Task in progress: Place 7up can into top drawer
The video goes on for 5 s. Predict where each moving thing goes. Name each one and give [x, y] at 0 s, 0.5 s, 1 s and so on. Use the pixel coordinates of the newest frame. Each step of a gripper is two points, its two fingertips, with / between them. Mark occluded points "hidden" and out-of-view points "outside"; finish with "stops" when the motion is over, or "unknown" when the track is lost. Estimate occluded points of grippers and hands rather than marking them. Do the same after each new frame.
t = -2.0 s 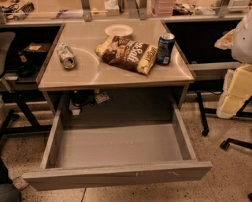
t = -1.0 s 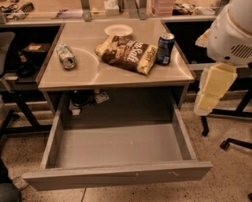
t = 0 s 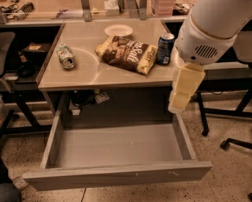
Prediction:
robot gripper: [174, 110]/[176, 43] [154, 107]/[158, 40] [134, 103]/[140, 38] [113, 96]/[121, 34] [92, 85]/[101, 26] [82, 81]/[93, 23] [71, 70]/[83, 17] [66, 67]/[82, 17] [58, 62]/[77, 16] [51, 56]/[72, 15] [49, 54]/[73, 16]

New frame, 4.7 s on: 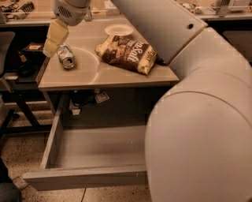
robot gripper: [48, 54]/[71, 14] [50, 54]/[74, 17] [49, 56]/[75, 22] [47, 58]/[75, 28] [45, 60]/[74, 32] [44, 61]/[75, 35] [46, 63]/[76, 37] [48, 65]/[78, 41] [50, 66]/[80, 44] [57, 64]/[75, 50] [60, 63]/[72, 52]

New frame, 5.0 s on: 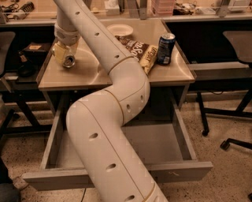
green and white 7up can: [64, 56] [61, 55] [60, 53] [62, 51] [70, 48] [77, 49] [81, 47] [89, 53] [100, 75] [104, 74] [115, 84]
robot gripper: [60, 63]/[72, 52] [58, 62]/[69, 51] [57, 59]/[67, 49] [58, 56]/[68, 46] [65, 51]/[75, 43] [72, 54]/[81, 44] [76, 52]/[86, 42] [85, 59]/[94, 48] [94, 82]/[105, 70] [98, 81]/[109, 68] [109, 92]/[120, 77]

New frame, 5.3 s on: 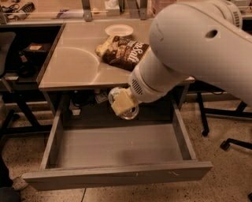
green and white 7up can: [124, 103] [122, 110] [115, 125] [109, 130] [102, 135] [100, 134] [101, 135] [102, 136] [106, 137] stops
robot gripper: [116, 112]/[128, 97] [114, 119]/[126, 104] [109, 134]/[120, 119] [102, 138]/[113, 124] [96, 143]/[107, 129] [95, 142]/[105, 128] [95, 142]/[105, 129] [98, 144]/[107, 131] [102, 146]/[110, 133] [98, 147]/[112, 132] [94, 147]/[113, 130]

